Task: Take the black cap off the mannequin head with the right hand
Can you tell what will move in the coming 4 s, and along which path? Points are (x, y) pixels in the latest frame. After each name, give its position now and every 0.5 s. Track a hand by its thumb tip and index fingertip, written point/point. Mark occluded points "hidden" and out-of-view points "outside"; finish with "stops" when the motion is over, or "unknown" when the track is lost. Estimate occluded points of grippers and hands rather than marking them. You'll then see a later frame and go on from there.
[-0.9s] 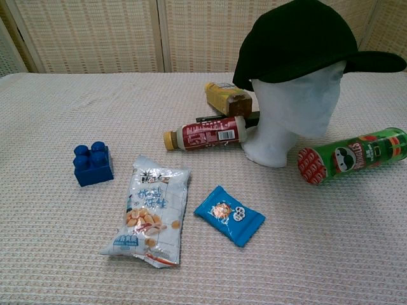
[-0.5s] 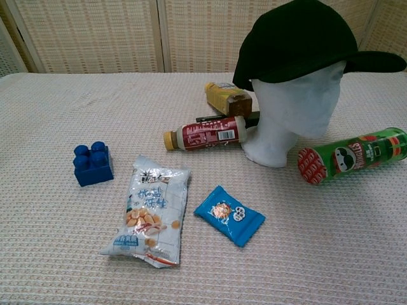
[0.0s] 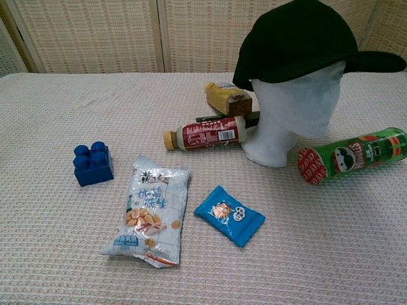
black baseball cap: (307, 43) (307, 43) (307, 43) (303, 40) (304, 26) (316, 1) (367, 30) (367, 72) (360, 96)
black five-fingered hand: outside outside (362, 86)/(364, 50) (363, 76)/(363, 49) (368, 53)/(365, 34) (380, 15)/(375, 1) outside (392, 102)/(394, 75) (394, 119)/(381, 65)

